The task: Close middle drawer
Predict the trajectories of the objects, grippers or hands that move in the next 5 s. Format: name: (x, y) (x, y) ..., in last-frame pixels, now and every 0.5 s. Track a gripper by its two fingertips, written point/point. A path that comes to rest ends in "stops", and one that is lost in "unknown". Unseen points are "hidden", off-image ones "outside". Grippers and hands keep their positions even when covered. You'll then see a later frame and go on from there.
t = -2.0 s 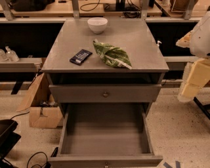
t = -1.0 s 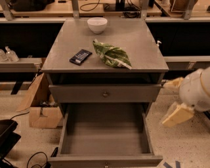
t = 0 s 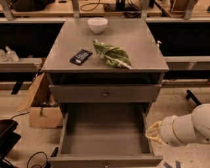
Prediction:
gray drawer with round knob: (106, 138) (106, 138) (106, 138) (106, 138) (106, 138) (106, 136) (105, 131) (105, 129) (105, 124) (105, 122) (105, 120)
robot gripper: (146, 133)/(146, 135) (142, 141)/(142, 144) outside outside outside (121, 166)/(121, 167) (119, 161)/(119, 165) (120, 157)/(119, 161) (118, 152)/(118, 155) (115, 138)/(115, 141) (114, 135)/(114, 137)

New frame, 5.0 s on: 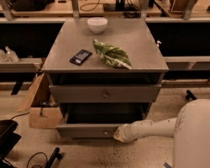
gray drawer with round knob: (105, 120) (105, 119) (105, 118) (105, 117) (105, 117) (105, 116) (105, 116) stops
robot gripper: (114, 135)/(114, 137) (113, 133)/(113, 135) (112, 130)/(112, 133) (111, 129)/(111, 131) (111, 129)/(111, 132) (112, 125)/(113, 143) (112, 124)/(113, 146) (112, 124)/(112, 136) (114, 124)/(114, 127) (114, 124)/(114, 127) (115, 122)/(115, 125)

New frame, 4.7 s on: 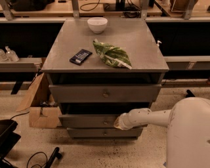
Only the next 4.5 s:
robot gripper: (114, 124)/(114, 127) (115, 121)/(115, 124) (116, 118)/(116, 121) (118, 123)/(118, 125) (125, 132)/(125, 135) (135, 137)/(135, 140) (145, 128)/(145, 134) (151, 121)/(152, 130) (150, 119)/(153, 134) (148, 117)/(153, 138)

